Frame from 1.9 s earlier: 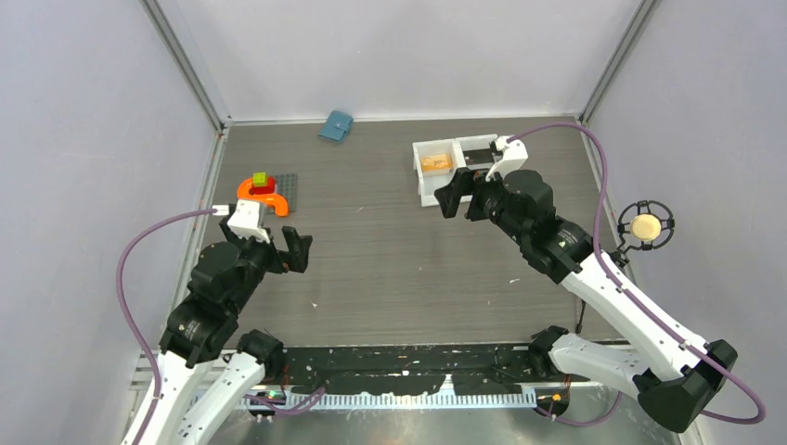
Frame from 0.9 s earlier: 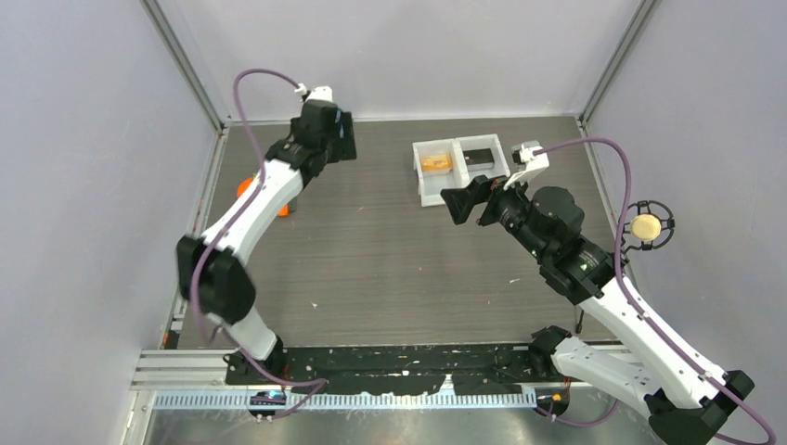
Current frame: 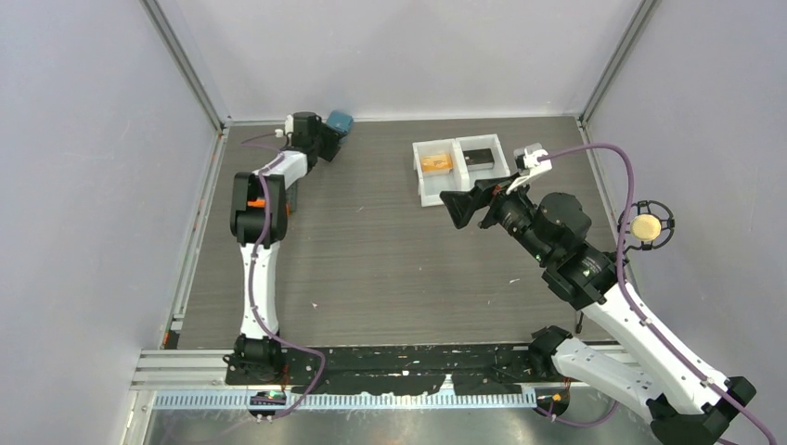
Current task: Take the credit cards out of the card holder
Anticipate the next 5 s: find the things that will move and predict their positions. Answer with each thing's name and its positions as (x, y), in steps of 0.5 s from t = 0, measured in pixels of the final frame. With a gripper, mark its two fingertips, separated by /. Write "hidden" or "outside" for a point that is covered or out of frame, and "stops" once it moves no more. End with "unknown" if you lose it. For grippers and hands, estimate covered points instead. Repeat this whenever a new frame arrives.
blue card holder: (336, 125) (337, 125) (336, 134) (345, 165) (368, 219) (399, 269) (408, 281) stops
robot's left gripper: (338, 145)/(343, 132) (335, 139)/(336, 130) (336, 138)/(337, 138) (336, 169)/(336, 169) (357, 227)/(357, 227) (385, 282)/(386, 281) (373, 281)/(387, 273) (337, 257)/(361, 256) (311, 272)/(338, 275) (311, 278)/(338, 281) (321, 287)/(347, 286)
robot's right gripper: (442, 193)/(475, 181) (436, 192)/(469, 181) (434, 189)/(467, 179) (438, 193)/(471, 183) (446, 211)/(479, 204) (453, 229)/(482, 229) (443, 250)/(461, 252) (415, 280)/(432, 278) (400, 282)/(417, 278) (409, 281)/(416, 279) (408, 276)/(410, 275)

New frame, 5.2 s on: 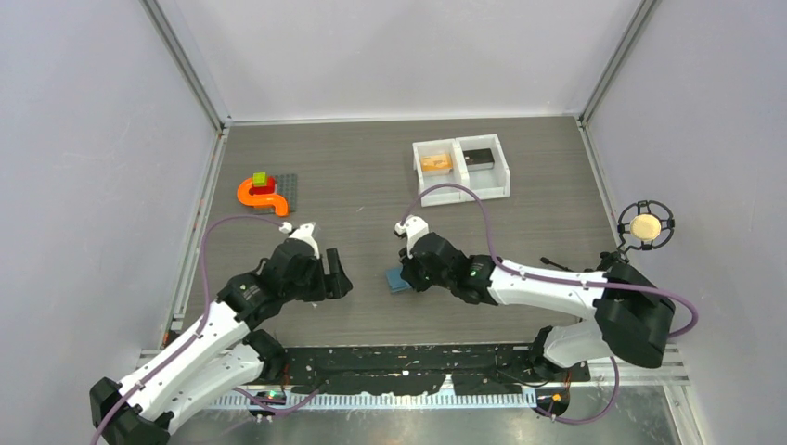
blue card holder: (407, 275) (403, 291) (390, 299) (401, 300) (413, 302) (407, 302) (400, 301) (400, 301) (399, 302) (390, 302) (395, 298)
robot's left gripper: (324, 286)/(350, 284) (338, 285)/(361, 281) (339, 285)/(361, 281) (343, 287)/(363, 283) (349, 288)/(367, 284) (356, 289)/(374, 285) (353, 297)/(370, 292) (344, 295)/(361, 290) (332, 298)/(350, 292) (334, 297)/(352, 292) (344, 297)/(362, 291)
robot's right gripper: (404, 275)/(406, 273) (393, 266)/(394, 264) (385, 278)/(385, 275) (406, 282)/(408, 278) (440, 295)/(451, 291) (431, 275)/(446, 274) (388, 275)/(411, 274) (371, 287)/(405, 282) (400, 290)/(408, 288) (397, 281)/(399, 280) (413, 284)/(418, 285)

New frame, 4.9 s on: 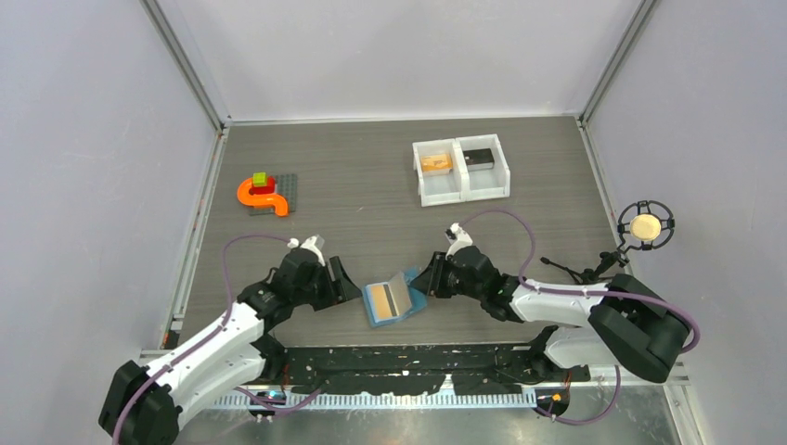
robot's left gripper: (342, 298)/(360, 291) (352, 300)/(371, 293) (366, 297)/(382, 290) (378, 296)/(380, 296) (380, 295)/(381, 295) (371, 298)/(374, 297) (359, 293)/(367, 290) (363, 303)/(366, 302) stops
robot's right gripper: (412, 283)/(417, 284) (419, 287)/(424, 287) (422, 289)/(427, 289) (425, 288)/(434, 289) (417, 273)/(426, 271) (395, 300)/(403, 298) (395, 300)/(401, 299) (391, 299)/(397, 298) (390, 301)/(397, 300) (396, 298)/(397, 298) (399, 296)/(401, 296)

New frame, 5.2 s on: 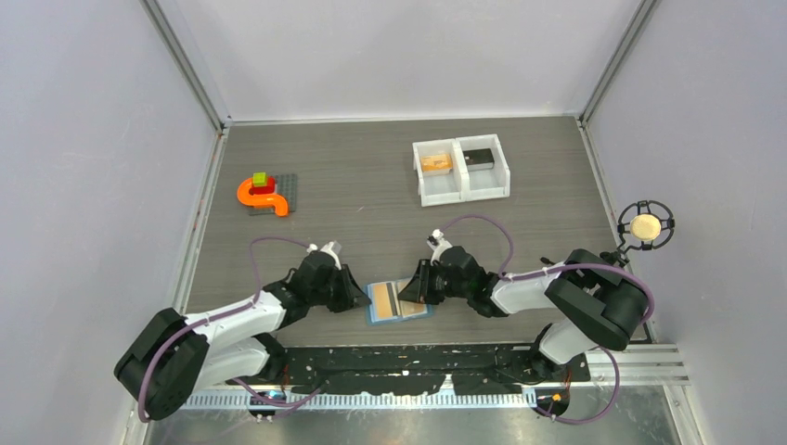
orange credit card with black stripe: (386, 300) (384, 301) (385, 301) (386, 301) (394, 299) (403, 283) (397, 272) (386, 277) (389, 277) (393, 275) (388, 281)
robot's left gripper: (365, 301)/(369, 299) (363, 296)/(367, 295) (368, 300)/(372, 299) (368, 301)/(372, 299) (368, 300)/(372, 298) (363, 298)/(374, 293) (359, 265)/(380, 256) (363, 272)/(380, 258) (377, 270)/(380, 267) (379, 267)/(379, 267) (374, 273)/(375, 273)
robot's right gripper: (399, 296)/(402, 296) (396, 295)/(401, 295) (394, 296)/(400, 296) (395, 296)/(395, 296) (404, 293)/(405, 293) (414, 280)/(414, 280) (406, 267)/(406, 267) (395, 279)/(396, 279) (395, 284)/(395, 283) (396, 297)/(404, 282) (410, 278)/(416, 267)

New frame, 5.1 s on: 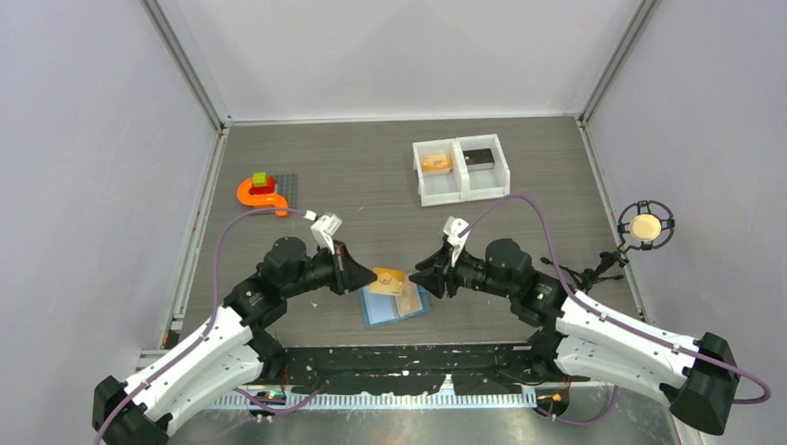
orange credit card with black stripe: (387, 282) (395, 305) (397, 310) (397, 311) (397, 311) (397, 312) (395, 307) (389, 282) (386, 260) (387, 270) (395, 264)
robot's left gripper: (375, 274)/(376, 275) (383, 292)/(384, 293) (385, 299)/(385, 299) (385, 299)/(385, 299) (386, 299)/(386, 299) (386, 301)/(386, 301) (386, 299)/(387, 300) (378, 273)/(386, 279) (382, 266)/(382, 266) (382, 281)/(382, 281) (383, 288)/(383, 288)
robot's right gripper: (409, 278)/(415, 267) (393, 296)/(393, 286) (389, 302)/(389, 295) (389, 305)/(388, 299) (390, 300)/(390, 293) (389, 295)/(390, 287) (387, 297)/(387, 296) (384, 246)/(385, 246) (399, 237)/(401, 236) (404, 243)/(406, 234) (392, 269)/(392, 267)

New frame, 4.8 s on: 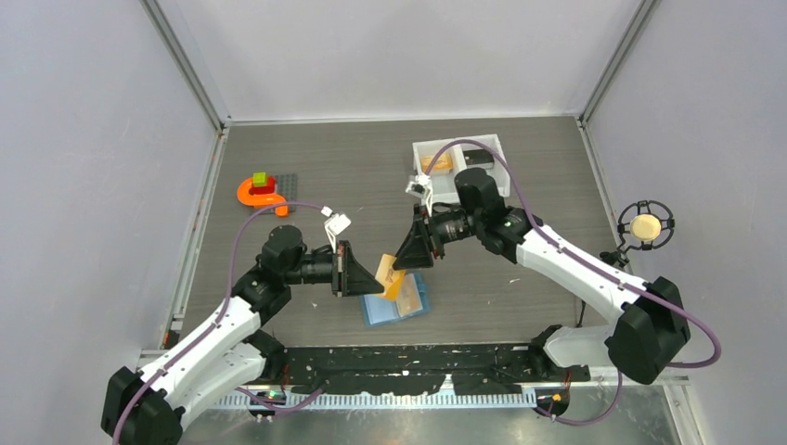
orange credit card with black stripe: (390, 277) (401, 247) (424, 201) (442, 151) (437, 160) stops
robot's left gripper: (383, 286)/(383, 286) (380, 285)/(383, 289) (343, 259)/(369, 269) (320, 261)/(352, 267) (315, 262)/(348, 267) (315, 261)/(348, 266) (315, 261)/(348, 266) (314, 263)/(348, 267) (332, 287)/(360, 287) (351, 293)/(371, 290) (360, 294)/(374, 291)
robot's right gripper: (394, 266)/(395, 258) (393, 266)/(393, 266) (432, 193)/(432, 193) (451, 143)/(451, 143) (444, 154)/(445, 154) (438, 151)/(440, 152) (438, 145)/(446, 149) (442, 136)/(453, 139) (418, 238)/(429, 237) (396, 283)/(407, 279) (401, 297)/(416, 292)

